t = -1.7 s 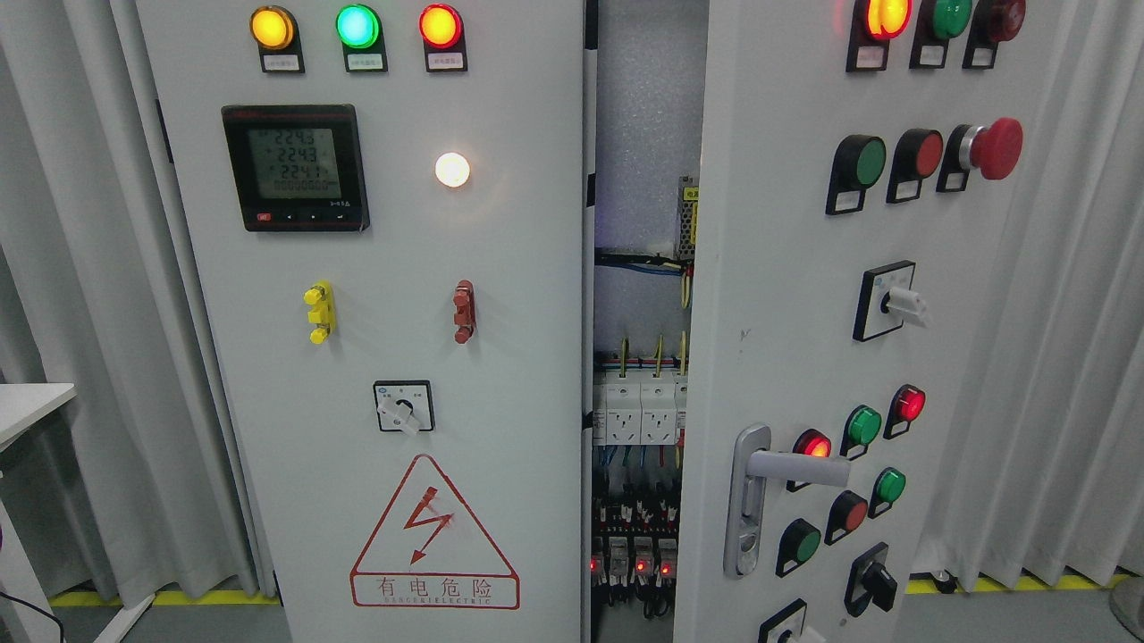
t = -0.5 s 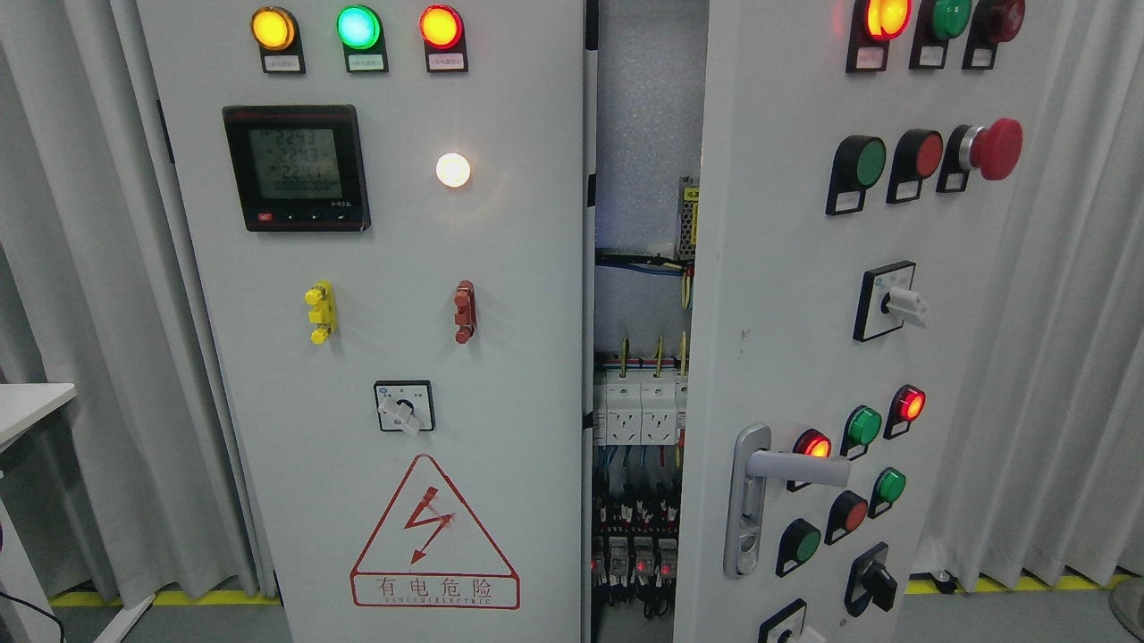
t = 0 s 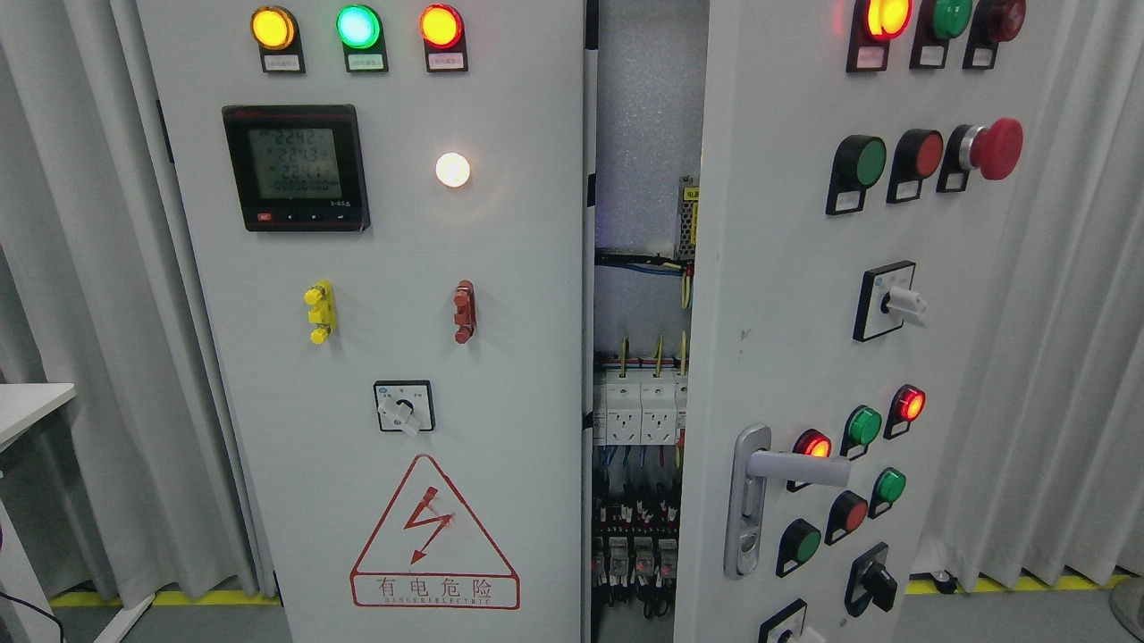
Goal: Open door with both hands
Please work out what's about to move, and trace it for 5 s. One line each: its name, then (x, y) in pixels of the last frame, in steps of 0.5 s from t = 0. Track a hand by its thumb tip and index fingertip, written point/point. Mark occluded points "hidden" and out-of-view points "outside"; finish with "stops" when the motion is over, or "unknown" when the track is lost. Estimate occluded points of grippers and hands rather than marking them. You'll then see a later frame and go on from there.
left hand: outside outside outside (247, 509)/(400, 514) (222, 330)/(397, 347) (286, 222)/(449, 245) (373, 187)/(531, 214) (459, 167)/(616, 197) (546, 147)/(702, 181) (605, 154)/(743, 194) (663, 152)/(790, 199)

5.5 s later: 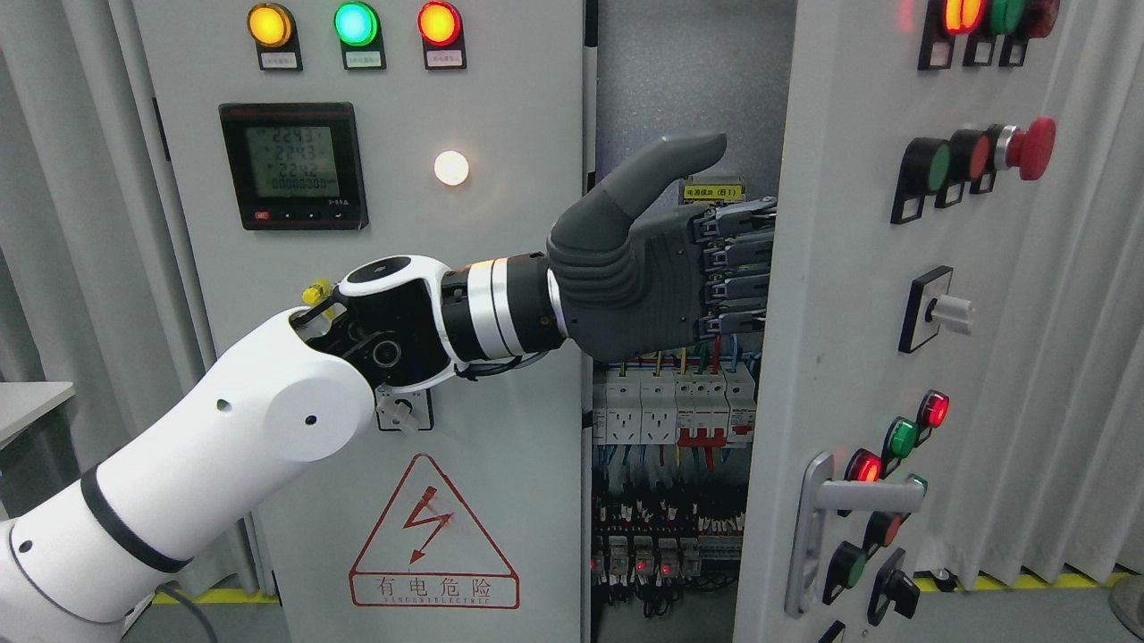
grey cabinet door with handle and buttons: (878, 304) (944, 304) (1014, 323) (1044, 339) (1053, 347) stops
left hand: (722, 143)/(842, 197) (813, 123)/(933, 193) (926, 139)/(1071, 219) (1047, 150)/(1142, 237) (1142, 169)/(1142, 265) (1142, 207)/(1142, 304) (1142, 215)/(1142, 304) (1120, 201)/(1142, 280) (972, 294)/(1048, 351) (797, 439)/(897, 468) outside

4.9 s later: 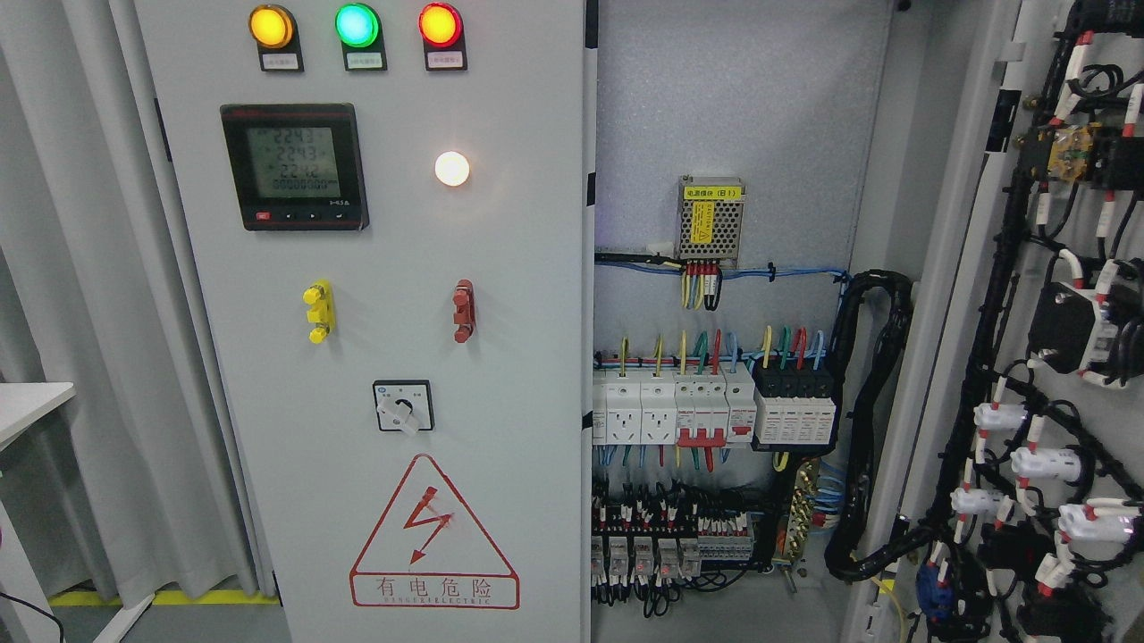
right hand: outside outside outside outside outside (690, 555)/(661, 498) (693, 428)/(665, 376) (672, 375)/(634, 335) (652, 342)/(607, 315) (643, 336)/(590, 315) (641, 330)/(581, 312)

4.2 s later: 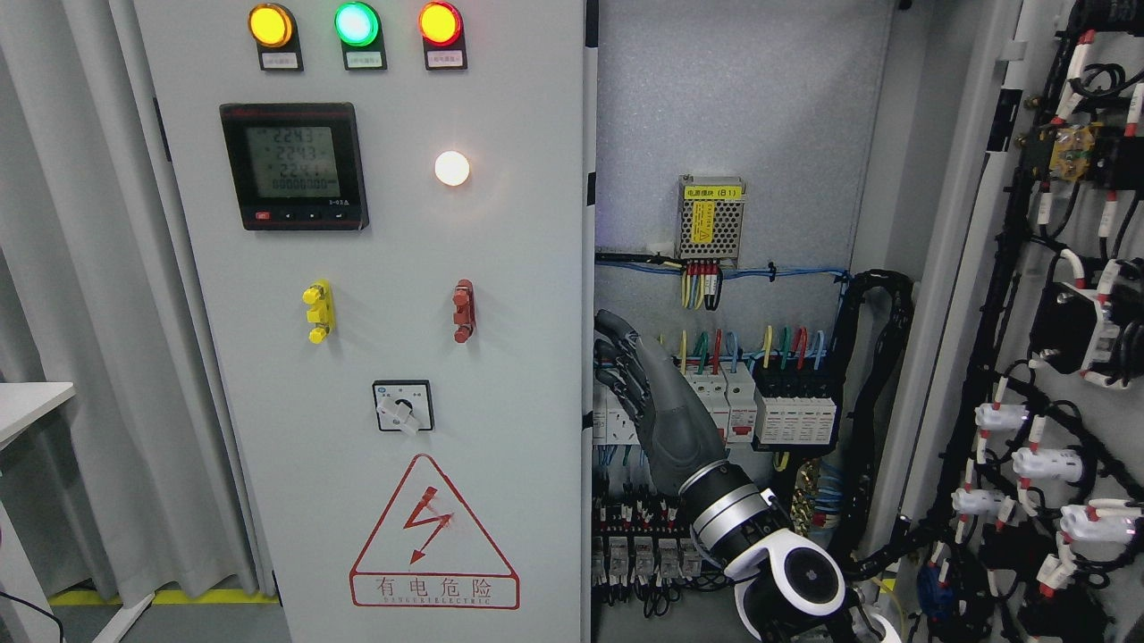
grey cabinet door with meter and warning sign: (399, 302) (399, 302) (399, 302) (398, 302) (396, 302) (393, 302) (357, 302) (234, 308) (143, 335) (110, 348) (108, 348)
right hand: (643, 339)/(595, 316) (642, 334)/(586, 314) (641, 328)/(577, 311) (641, 323)/(570, 309) (648, 319)/(567, 307) (654, 316)/(565, 305) (647, 322)/(560, 311) (633, 340)/(540, 328) (590, 362)/(500, 346) (517, 400)/(426, 386) (431, 453)/(331, 443)

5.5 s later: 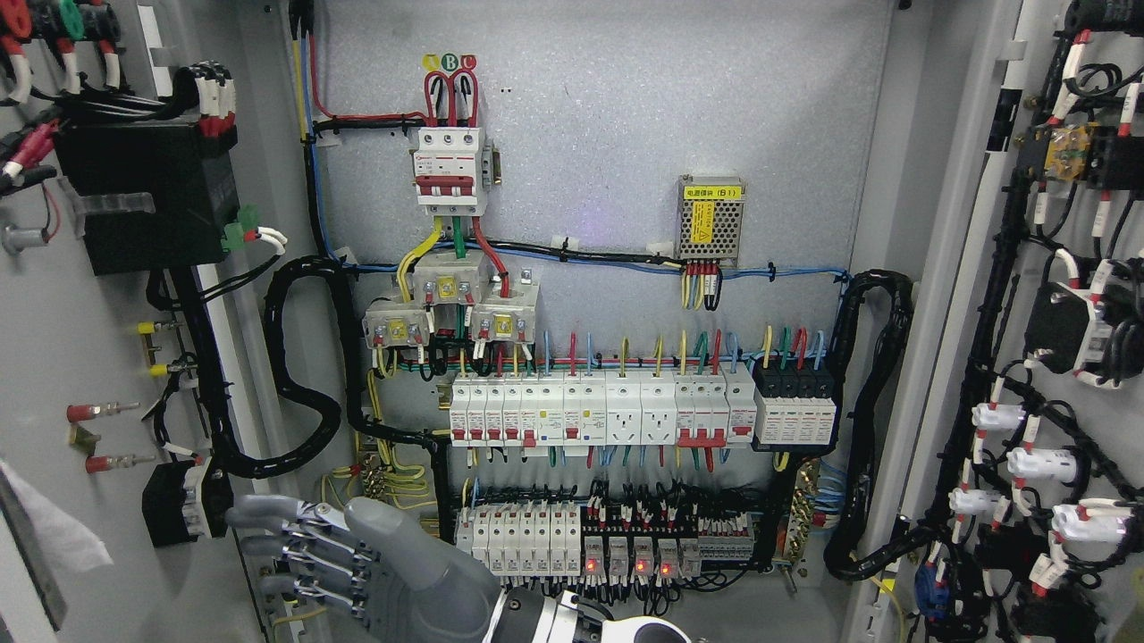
right hand: (350, 505)/(234, 504) (283, 530)/(154, 534) (239, 557)/(114, 570) (206, 577)/(88, 595) (171, 573)/(55, 596) (145, 581)/(28, 609) (125, 593)/(9, 626) (109, 590)/(0, 629) (100, 578)/(0, 620) (114, 568)/(14, 605) (144, 560)/(36, 587)

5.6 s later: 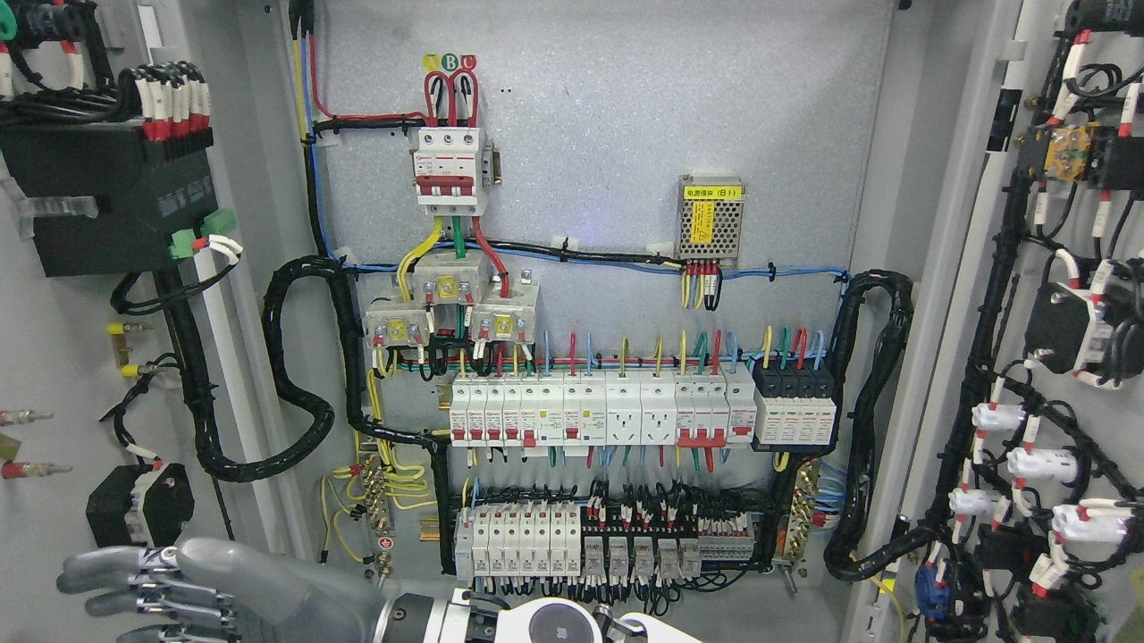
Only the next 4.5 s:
right hand: (181, 550)/(64, 564) (301, 592)/(206, 564) (422, 634)/(348, 564) outside outside outside outside outside outside outside

